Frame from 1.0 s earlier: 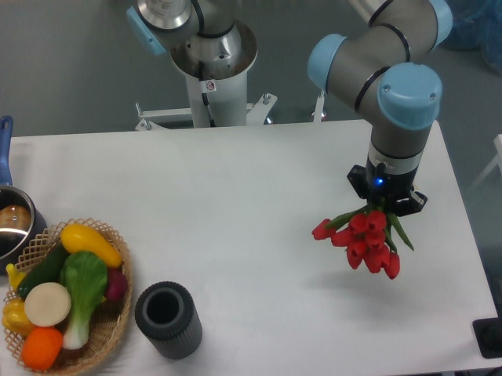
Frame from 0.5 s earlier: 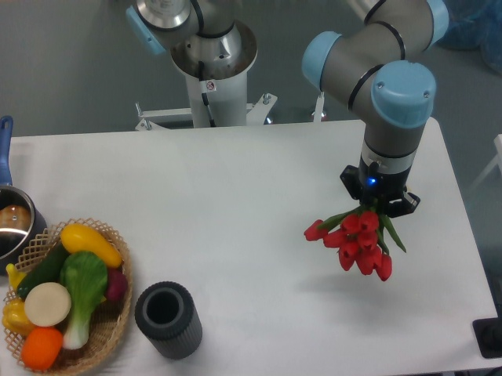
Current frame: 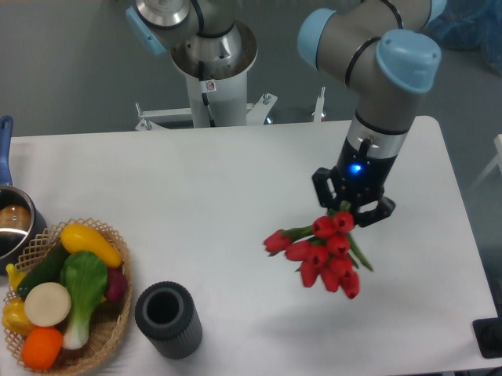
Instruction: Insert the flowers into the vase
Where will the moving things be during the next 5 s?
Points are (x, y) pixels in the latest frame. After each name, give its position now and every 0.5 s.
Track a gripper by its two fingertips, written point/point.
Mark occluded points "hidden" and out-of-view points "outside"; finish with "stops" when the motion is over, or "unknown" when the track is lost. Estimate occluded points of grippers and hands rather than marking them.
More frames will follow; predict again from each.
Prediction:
red tulip bouquet: (322, 251) (267, 262) (238, 244) (210, 239) (179, 253) (163, 277) (163, 287) (164, 301) (157, 309) (150, 308) (148, 306)
gripper: (339, 229)/(339, 229) (275, 252)/(275, 252) (242, 252)/(242, 252) (217, 242)/(217, 242) (184, 266)/(183, 264) (166, 287)/(164, 285) (170, 296)/(168, 293) (173, 308)/(170, 304) (162, 317)/(159, 312) (155, 313)/(152, 308) (155, 309)/(152, 305)

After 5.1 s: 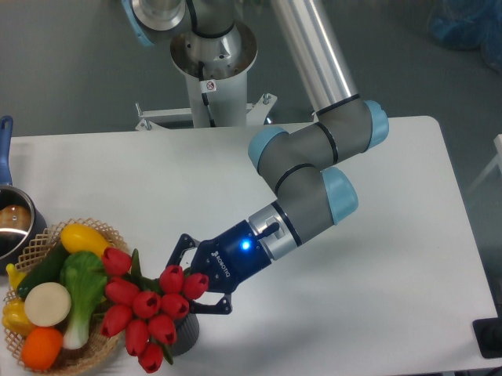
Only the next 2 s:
gripper: (155, 310)/(153, 306) (160, 316)/(151, 300) (179, 314)/(151, 267) (223, 295)/(190, 252) (307, 269)/(263, 237)

